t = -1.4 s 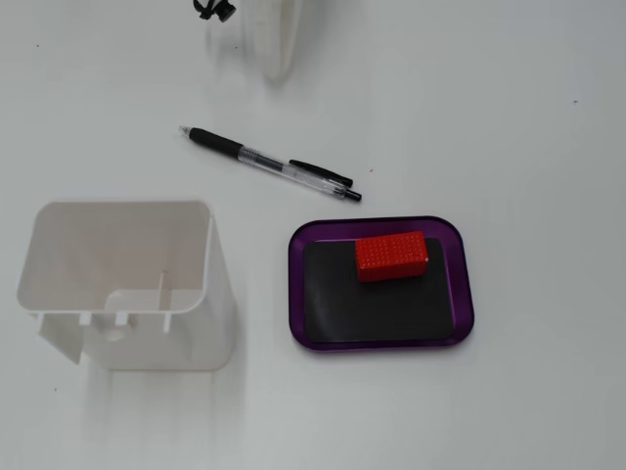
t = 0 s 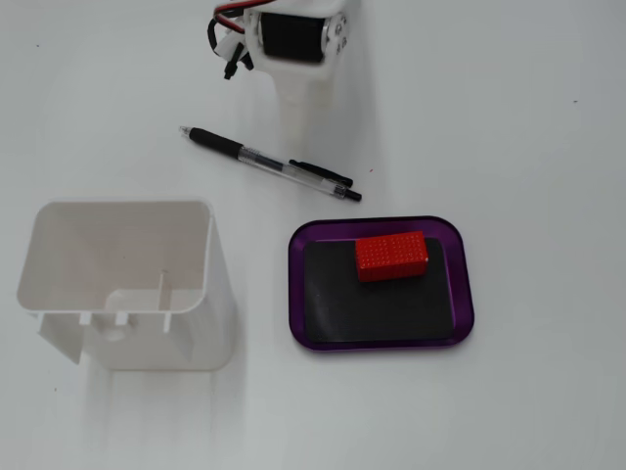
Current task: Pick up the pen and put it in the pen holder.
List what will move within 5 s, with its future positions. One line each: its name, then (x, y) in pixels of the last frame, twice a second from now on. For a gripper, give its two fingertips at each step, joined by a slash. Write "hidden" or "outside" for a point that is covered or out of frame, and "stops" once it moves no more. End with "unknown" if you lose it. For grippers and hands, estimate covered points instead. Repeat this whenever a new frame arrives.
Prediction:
black and clear pen: (270, 164) (270, 164) (270, 164) (271, 162) (273, 159) hidden hidden hidden hidden (123, 280) (160, 265)
white robot gripper: (294, 150)/(301, 131) (269, 183)/(294, 140) (269, 184)/(288, 149) (278, 175)/(284, 156) (275, 182)/(281, 159) outside outside outside outside (84, 283)/(131, 280) (69, 276)/(137, 271)

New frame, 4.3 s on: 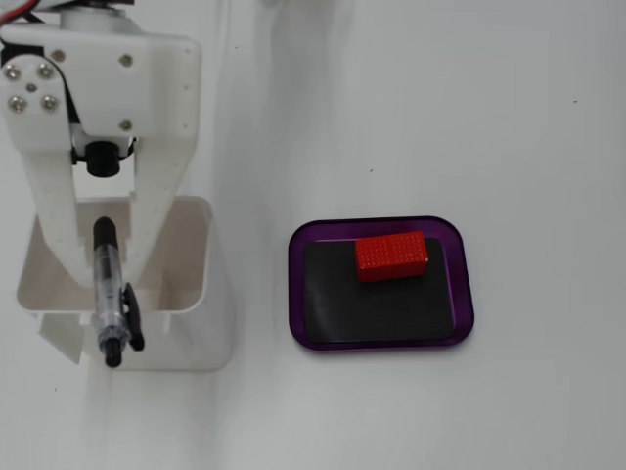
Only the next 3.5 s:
black and clear pen: (109, 286) (145, 271) (168, 259) stops
white robot gripper: (90, 286)/(128, 284) (75, 279)/(134, 275) (52, 261)/(134, 256) outside outside outside (284, 43)/(294, 38) (291, 81)/(301, 70)

